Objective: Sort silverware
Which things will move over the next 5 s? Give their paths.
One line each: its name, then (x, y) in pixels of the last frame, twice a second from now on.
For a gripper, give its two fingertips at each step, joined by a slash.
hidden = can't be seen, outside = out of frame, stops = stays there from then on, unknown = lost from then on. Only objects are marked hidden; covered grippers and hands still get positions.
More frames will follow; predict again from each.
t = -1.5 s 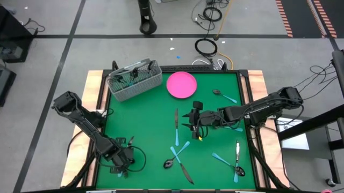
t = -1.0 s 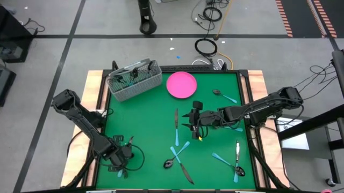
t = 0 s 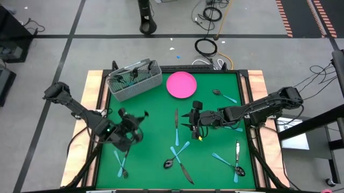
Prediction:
small blue-handled spoon: (137, 121) (140, 103) (144, 85) (147, 66) (148, 69) (150, 71) stops
robot's left gripper: (145, 117)/(145, 118) (148, 91)/(149, 91) (150, 64)/(151, 64) (151, 66)/(151, 66) (148, 71)/(149, 72) (148, 69)/(151, 71) (163, 93)/(164, 97) (173, 135)/(174, 140) (179, 149)/(180, 154) stops
robot's right gripper: (181, 124)/(182, 117) (179, 123)/(180, 116) (181, 123)/(182, 116) (182, 123)/(183, 116) (182, 122)/(183, 116) (181, 122)/(182, 116) (181, 122)/(182, 116) (188, 117)/(189, 111) (193, 120)/(194, 113) (197, 123)/(198, 116) (202, 137)/(201, 130)

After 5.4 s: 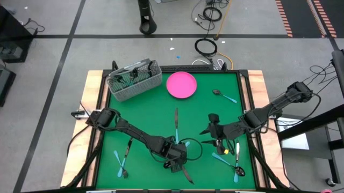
large blue-handled spoon: (176, 155) (176, 155) (176, 155) (176, 155) (176, 155) (175, 149) (174, 138) (164, 116) (149, 86) (142, 74) (141, 74)
robot's left gripper: (179, 153)/(180, 158) (179, 153)/(180, 155) (181, 152)/(181, 154) (178, 149)/(180, 155) (177, 150)/(179, 156) (178, 151)/(178, 152) (181, 143)/(181, 144) (159, 111)/(159, 111) (148, 79)/(148, 79) (140, 68)/(139, 68) (133, 69)/(133, 69)
robot's right gripper: (201, 143)/(200, 135) (202, 143)/(200, 135) (202, 143)/(200, 135) (202, 143)/(200, 135) (202, 143)/(200, 135) (202, 143)/(200, 135) (202, 142)/(200, 135) (201, 141)/(200, 134) (201, 138)/(200, 131) (202, 135)/(202, 128) (202, 133)/(202, 126)

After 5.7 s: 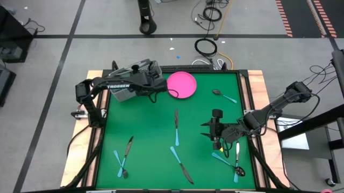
large blue-handled spoon: (140, 74) (139, 75) (137, 76) (136, 78) stops
robot's left gripper: (141, 75)/(141, 75) (144, 75)/(142, 76) (145, 71)/(141, 74) (146, 75)/(144, 78) (156, 103)/(156, 108) (173, 127)/(172, 132) (183, 143)/(182, 148) (184, 142)/(183, 147) (184, 146)/(184, 151) (191, 148)/(190, 153) (189, 149)/(188, 155)
robot's right gripper: (201, 133)/(201, 126) (201, 133)/(201, 126) (201, 133)/(201, 126) (200, 133)/(200, 126) (199, 133)/(199, 126) (199, 134)/(199, 126) (199, 134)/(199, 127) (199, 134)/(199, 127) (209, 146)/(209, 140) (221, 166)/(222, 160) (229, 174)/(231, 167)

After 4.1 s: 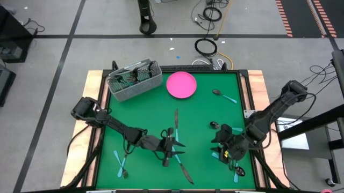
large blue-handled spoon: (229, 165) (229, 165) (229, 165) (229, 165) (228, 163) (227, 161) (218, 163) (205, 167) (193, 162) (187, 157) (187, 156)
robot's left gripper: (185, 147)/(185, 153) (191, 147)/(190, 153) (189, 150)/(188, 155) (188, 152)/(187, 158) (188, 151)/(187, 157) (189, 151)/(187, 157) (187, 150)/(185, 156) (182, 145)/(180, 151) (187, 150)/(185, 156) (186, 154)/(183, 160) (185, 156)/(184, 157)
robot's right gripper: (210, 149)/(211, 143) (224, 170)/(225, 165) (232, 174)/(233, 167) (232, 168)/(234, 162) (232, 167)/(233, 163) (230, 163)/(230, 162) (215, 162)/(215, 162) (196, 162)/(196, 162) (186, 161)/(186, 161) (183, 156)/(183, 156) (182, 155)/(182, 155)

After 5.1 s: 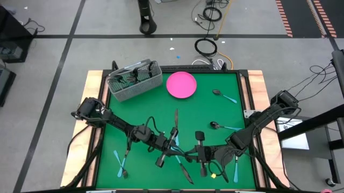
large blue-handled spoon: (187, 156) (187, 155) (173, 132) (163, 109) (153, 91) (140, 74) (131, 65) (132, 65) (134, 66) (135, 68) (140, 89)
robot's left gripper: (185, 156)/(184, 156) (185, 155)/(185, 155) (183, 142)/(183, 142) (171, 110)/(171, 110) (154, 89)/(154, 89) (140, 69)/(140, 69) (128, 62)/(128, 62) (132, 64)/(132, 64) (134, 66)/(134, 66) (136, 68)/(135, 68) (135, 66)/(132, 67)
robot's right gripper: (182, 155)/(182, 155) (183, 159)/(182, 153) (194, 155)/(194, 144) (197, 136)/(198, 127) (203, 122)/(205, 114) stops

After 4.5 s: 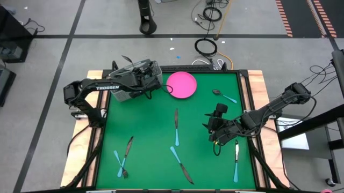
large blue-handled spoon: (135, 68) (140, 89) (145, 109) (148, 125) (148, 125) (148, 125) (148, 125) (148, 124) (148, 124) (149, 103) (145, 84)
robot's left gripper: (136, 68)/(135, 68) (135, 66)/(132, 67) (141, 66)/(139, 68) (153, 94)/(155, 97) (148, 126)/(148, 130) (149, 126)/(149, 130) (148, 124)/(149, 127) (147, 124)/(148, 127) (147, 126)/(147, 126) (145, 103)/(145, 103) (143, 77)/(143, 77)

